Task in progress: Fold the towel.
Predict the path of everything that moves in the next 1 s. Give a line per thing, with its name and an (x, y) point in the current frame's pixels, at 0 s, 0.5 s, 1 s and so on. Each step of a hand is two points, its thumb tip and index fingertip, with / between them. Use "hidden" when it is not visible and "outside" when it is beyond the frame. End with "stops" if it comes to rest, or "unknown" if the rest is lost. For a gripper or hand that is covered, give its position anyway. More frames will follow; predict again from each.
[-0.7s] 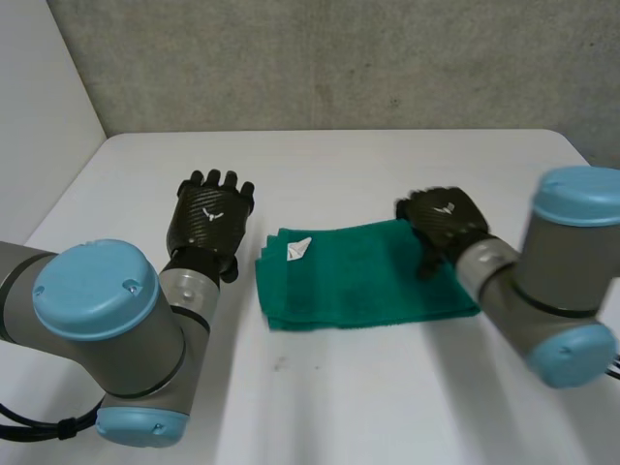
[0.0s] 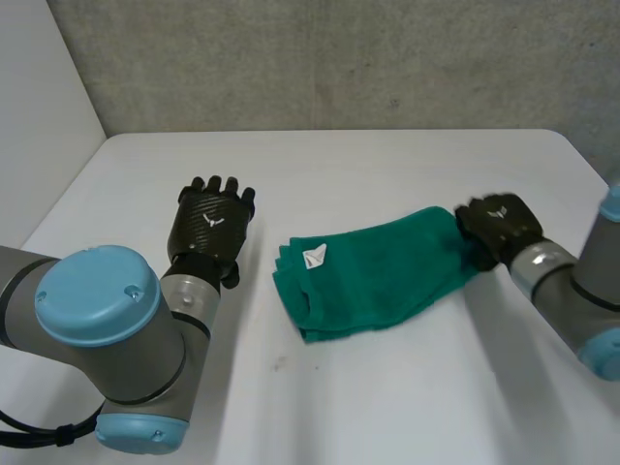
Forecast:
green towel: (373, 274) (344, 283) (338, 291)
left hand: (231, 284)/(249, 192) (270, 272)/(287, 178) (298, 309)/(304, 223)
right hand: (473, 262)/(462, 221) (378, 277)/(344, 213) (379, 305)/(347, 232)

